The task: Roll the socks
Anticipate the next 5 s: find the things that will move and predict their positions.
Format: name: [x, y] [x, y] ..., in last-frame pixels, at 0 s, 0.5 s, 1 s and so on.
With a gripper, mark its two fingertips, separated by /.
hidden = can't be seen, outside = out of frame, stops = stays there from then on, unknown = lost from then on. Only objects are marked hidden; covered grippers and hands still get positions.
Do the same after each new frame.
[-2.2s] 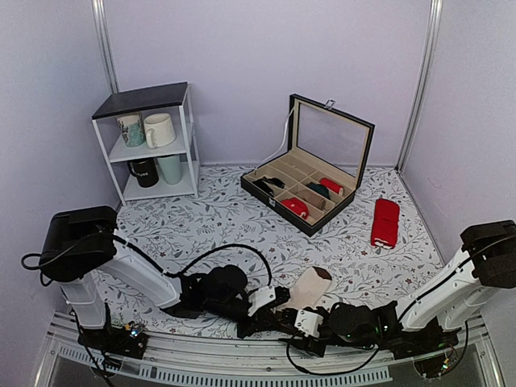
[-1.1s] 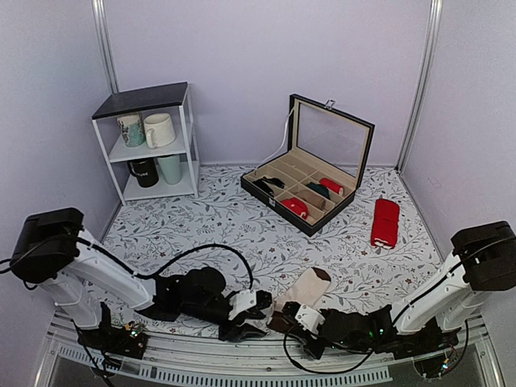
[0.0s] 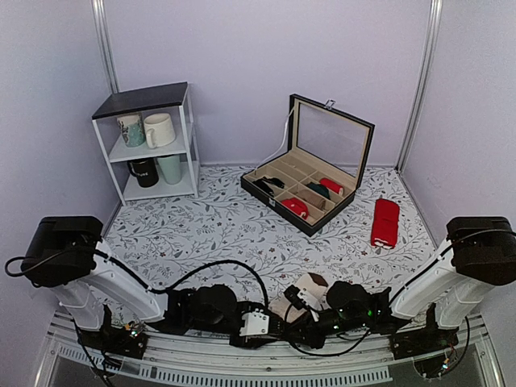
robot's left gripper: [278, 318]/[276, 340] [277, 330]/[276, 331] [284, 327]/[284, 328] [281, 326]/[281, 327] [281, 327]/[281, 328] [266, 316]/[268, 334] [269, 309]/[268, 332] [275, 323]/[274, 335] [280, 329]/[280, 330] stops
robot's right gripper: [283, 337]/[285, 335] [282, 338]/[284, 335] [311, 335]/[317, 321] [289, 340]/[296, 323] [289, 338]/[294, 327] [288, 333]/[290, 330] [287, 332]/[288, 330] [285, 333]/[286, 332] [290, 332]/[298, 322] [294, 344]/[300, 324] [283, 338]/[288, 325]

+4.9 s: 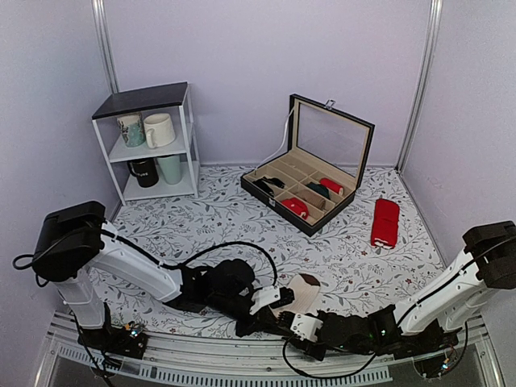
robot's left gripper: [278, 328]/[278, 328] [274, 323]/[274, 331] [269, 317]/[268, 339] [275, 317]/[274, 337] [276, 328]/[275, 330] [281, 328]/[281, 330] [284, 331]/[284, 332] [277, 324]/[278, 337] [275, 316]/[273, 335] [276, 322]/[273, 340] [278, 331]/[277, 335]
robot's right gripper: [283, 338]/[288, 325] [286, 335]/[288, 332] [291, 329]/[293, 326] [286, 333]/[287, 330] [284, 335]/[288, 327] [299, 323]/[306, 305] [290, 336]/[297, 318] [292, 332]/[295, 328] [288, 333]/[289, 330] [283, 338]/[284, 335] [281, 341]/[285, 331]

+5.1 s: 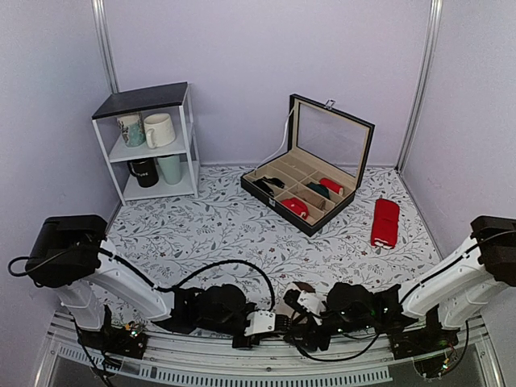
robot's left gripper: [278, 330]/[278, 333] [279, 325]/[279, 328] [280, 325]/[280, 328] [271, 307]/[272, 323] [275, 317]/[273, 334] [274, 322]/[274, 332] [278, 323]/[278, 325] [283, 323]/[284, 325] [284, 324]/[285, 325] [266, 314]/[268, 329] [268, 308]/[267, 331]
robot's right gripper: [284, 337]/[291, 324] [294, 336]/[301, 318] [293, 332]/[296, 323] [288, 332]/[291, 328] [285, 331]/[287, 328] [284, 332]/[286, 329] [296, 321]/[305, 308] [299, 323]/[306, 306] [292, 330]/[299, 314] [294, 326]/[296, 322] [287, 329]/[288, 327]

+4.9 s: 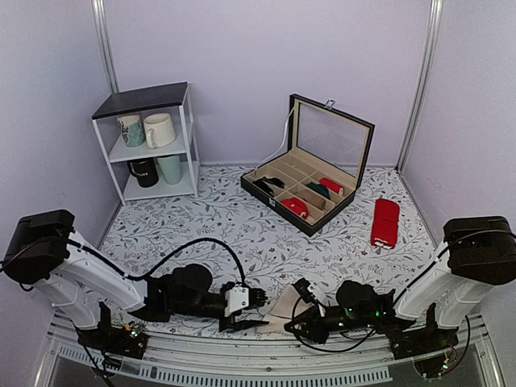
beige and brown socks: [288, 311] [288, 311] [289, 312] [289, 312] [298, 312] [303, 313] [300, 314] stops
robot's left gripper: [267, 300]/[267, 323] [269, 315]/[268, 338] [273, 316]/[272, 335] [277, 322]/[276, 332] [286, 326]/[286, 329] [291, 327]/[291, 330] [292, 327]/[292, 330] [271, 307]/[271, 329] [277, 314]/[275, 339] [278, 318]/[276, 342] [283, 320]/[281, 340]
robot's right gripper: [287, 329]/[289, 327] [287, 330]/[288, 328] [286, 330]/[288, 328] [286, 330]/[288, 328] [296, 326]/[304, 317] [306, 329]/[313, 315] [300, 330]/[305, 321] [301, 329]/[303, 326] [295, 330]/[297, 328] stops

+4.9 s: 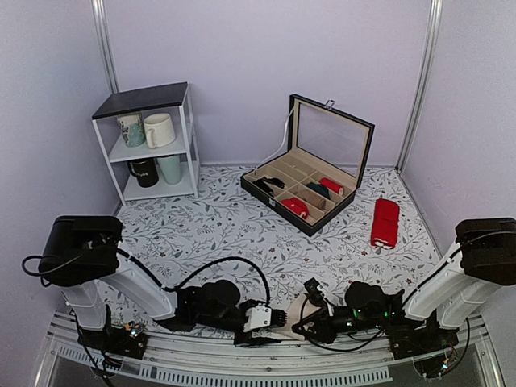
beige and brown socks: [299, 318] [302, 318] [305, 318] [301, 312] [291, 301] [285, 293] [287, 293] [289, 292] [291, 291] [290, 291] [285, 294]
robot's left gripper: [281, 320]/[279, 342] [288, 327]/[288, 329] [291, 326]/[291, 328] [291, 326]/[291, 328] [281, 313]/[282, 315] [275, 305]/[276, 308] [279, 305]/[280, 307] [280, 305]/[280, 307] [281, 307]/[282, 309] [282, 307]/[283, 309] [275, 303]/[278, 308]
robot's right gripper: [295, 330]/[296, 328] [296, 331]/[298, 329] [314, 313]/[327, 307] [322, 307]/[333, 303] [309, 283]/[309, 283] [281, 269]/[283, 268] [287, 265]/[295, 259] [293, 298]/[300, 284] [289, 303]/[296, 287] [292, 309]/[299, 296] [289, 306]/[291, 304]

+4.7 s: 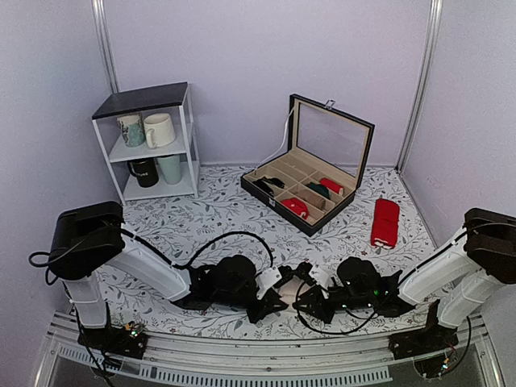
beige and brown socks: [290, 291] [280, 297] [280, 300] [281, 303] [284, 304] [286, 302] [289, 301] [290, 300] [286, 301] [280, 304] [278, 307]
robot's left gripper: [282, 307]/[283, 309] [253, 301]/[257, 318] [260, 299]/[263, 324] [271, 307]/[272, 323] [278, 310]/[278, 311] [283, 307]/[283, 309] [283, 308]/[283, 309] [282, 308]/[283, 309] [281, 307]/[281, 308] [263, 298]/[265, 309] [261, 317]/[261, 331]
robot's right gripper: [294, 306]/[296, 301] [285, 310]/[287, 307] [284, 316]/[285, 314] [284, 315]/[286, 314] [286, 316]/[288, 315] [296, 312]/[303, 304] [304, 324]/[310, 306] [290, 327]/[296, 308] [290, 314]/[293, 309] [288, 322]/[290, 319] [283, 324]/[285, 322]

